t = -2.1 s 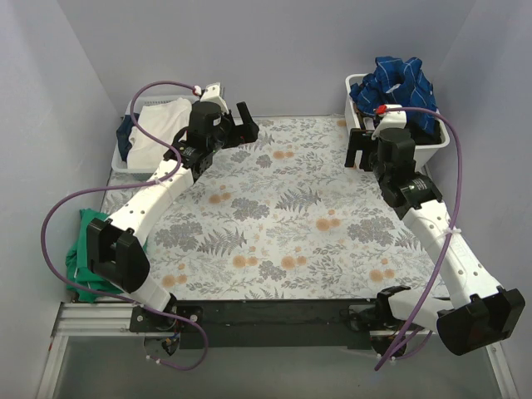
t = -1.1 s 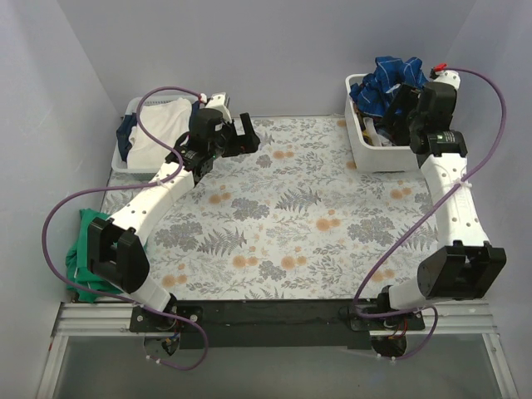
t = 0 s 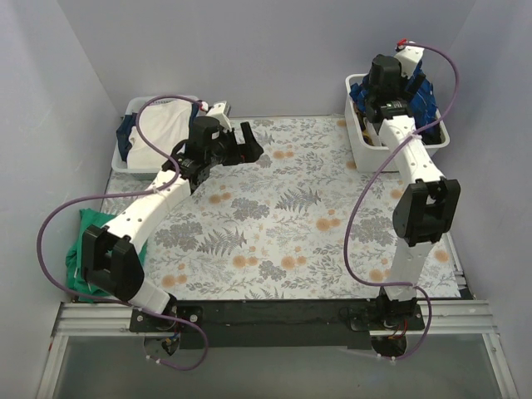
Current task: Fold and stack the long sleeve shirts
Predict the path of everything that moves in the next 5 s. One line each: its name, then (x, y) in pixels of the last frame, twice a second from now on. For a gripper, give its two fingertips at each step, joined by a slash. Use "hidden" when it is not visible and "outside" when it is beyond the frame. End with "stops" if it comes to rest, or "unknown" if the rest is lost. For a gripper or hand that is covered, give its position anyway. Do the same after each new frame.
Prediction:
blue plaid long sleeve shirt: (396, 92) (396, 93) (396, 96) (370, 93) (318, 125) (260, 187) (273, 213) (280, 222) (282, 220) (284, 217) (285, 213)
robot's left gripper: (236, 152)/(263, 149) (233, 156)/(260, 153) (231, 156)/(258, 153) (230, 155)/(257, 152) (217, 151)/(246, 144) (163, 149)/(190, 130) (179, 162)/(206, 146) (200, 218)/(228, 204) (206, 238)/(233, 222) (218, 240)/(242, 227) (234, 232)/(242, 227)
robot's right gripper: (383, 80)/(407, 92) (395, 93)/(410, 100) (407, 101)/(407, 101) (360, 66)/(360, 66) (313, 54)/(313, 54) (310, 143)/(310, 143) (334, 189)/(357, 192) (322, 190)/(344, 191) (306, 218)/(326, 215) (304, 207)/(322, 207) (299, 198)/(317, 199)

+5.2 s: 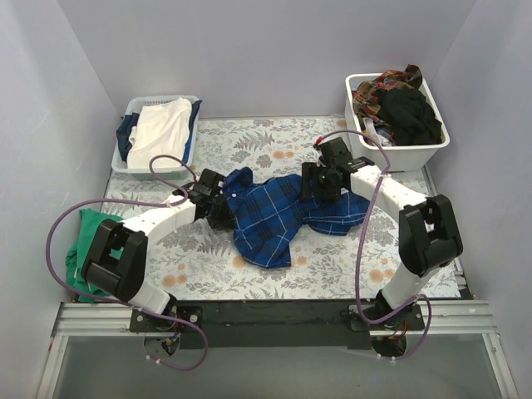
blue plaid long sleeve shirt: (286, 212) (262, 196) (250, 196) (248, 199) (245, 199) (247, 200) (248, 201) (249, 200) (255, 204) (264, 209) (273, 215)
robot's left gripper: (234, 226)/(236, 225) (214, 147)/(216, 146) (199, 149)/(201, 148) (201, 159)/(203, 158) (202, 163)/(204, 162) (201, 164)/(203, 164) (201, 166)/(203, 165) (201, 167)/(203, 166) (187, 129)/(189, 128) (134, 137)/(135, 137) (133, 130)/(135, 130)
robot's right gripper: (301, 196)/(320, 197) (329, 176)/(353, 177) (329, 220)/(351, 222) (319, 215)/(332, 217) (316, 208)/(318, 208) (323, 204)/(329, 205) (326, 213)/(327, 213) (330, 210)/(330, 210) (350, 150)/(350, 150) (407, 148)/(407, 148) (414, 130)/(414, 130)

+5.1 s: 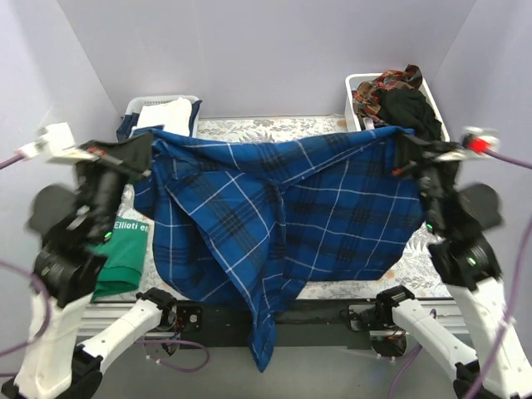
blue plaid long sleeve shirt: (274, 216) (274, 227) (274, 238) (274, 248) (274, 247) (274, 246) (275, 240) (283, 218) (283, 222) stops
robot's left gripper: (148, 129)/(150, 128) (199, 188)/(201, 187) (186, 176)/(205, 163) (181, 175)/(207, 159) (186, 192)/(212, 177) (186, 192)/(212, 177) (185, 192)/(211, 177) (187, 193)/(213, 179) (197, 197)/(223, 186) (208, 197)/(234, 188) (201, 213)/(226, 201)
robot's right gripper: (397, 130)/(397, 130) (349, 173)/(349, 173) (343, 154)/(355, 157) (306, 183)/(320, 179) (280, 243)/(290, 234) (280, 243)/(280, 243) (277, 179)/(277, 179) (290, 93)/(294, 93) (286, 134)/(304, 133) (329, 198)/(349, 199) (338, 227)/(357, 229)

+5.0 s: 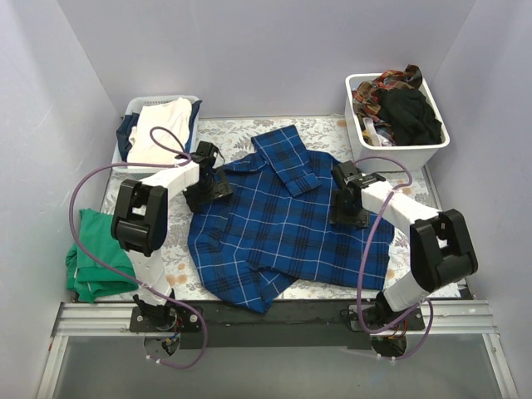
blue plaid long sleeve shirt: (285, 223) (279, 216) (274, 208) (274, 208) (275, 208) (275, 208) (275, 208) (269, 211) stops
robot's left gripper: (201, 212)/(226, 201) (187, 221)/(210, 205) (191, 199)/(215, 184) (179, 204)/(204, 186) (174, 234)/(198, 216) (181, 246)/(200, 232) (188, 241)/(196, 235) (181, 236)/(182, 235) (175, 236)/(183, 230) (170, 245)/(186, 232) (171, 256)/(187, 243)
robot's right gripper: (337, 227)/(356, 228) (332, 210)/(349, 212) (331, 185)/(347, 186) (342, 191)/(360, 192) (340, 209)/(357, 211) (336, 213)/(353, 215) (346, 209)/(363, 213) (362, 227)/(381, 234) (358, 256)/(376, 262) (359, 259)/(372, 264) (361, 258)/(365, 259)

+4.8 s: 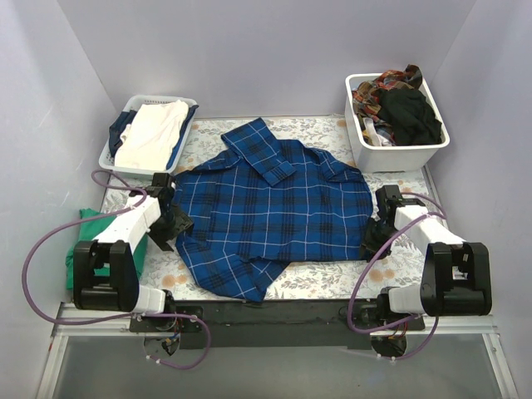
robot's left gripper: (172, 250)/(188, 236) (177, 258)/(186, 249) (180, 245)/(181, 244) (166, 238)/(167, 236) (168, 237)/(170, 235) (164, 239)/(165, 237) (165, 219)/(166, 218) (175, 190)/(176, 189) (175, 216)/(178, 214) (168, 212)/(185, 197) (173, 211)/(192, 194)
robot's right gripper: (360, 257)/(367, 260) (363, 258)/(363, 258) (364, 253)/(364, 253) (369, 248)/(369, 248) (379, 228)/(379, 228) (378, 245)/(378, 245) (375, 232)/(375, 232) (371, 198)/(371, 198) (363, 212)/(363, 212) (359, 206)/(366, 210) (344, 188)/(354, 188)

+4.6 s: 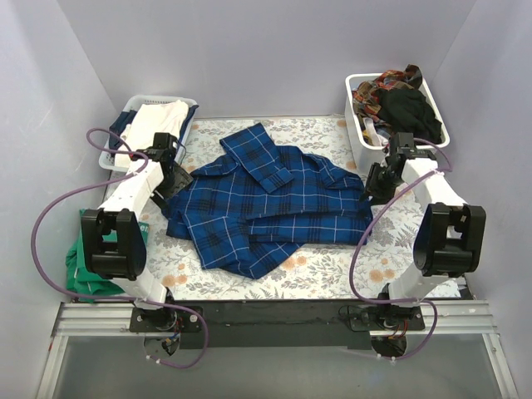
robot's left gripper: (167, 206)/(184, 190) (178, 214)/(197, 198) (183, 217)/(202, 202) (185, 214)/(204, 199) (183, 210)/(202, 196) (182, 210)/(201, 196) (180, 210)/(199, 196) (178, 210)/(197, 196) (177, 211)/(196, 198) (176, 206)/(195, 192) (176, 207)/(195, 193)
robot's right gripper: (361, 200)/(369, 204) (319, 204)/(329, 202) (285, 254)/(292, 247) (277, 260)/(283, 253) (280, 254)/(280, 254) (279, 257)/(279, 257) (272, 199)/(272, 199) (291, 187)/(291, 187) (288, 173)/(288, 173) (306, 207)/(321, 203) (313, 197)/(327, 196)

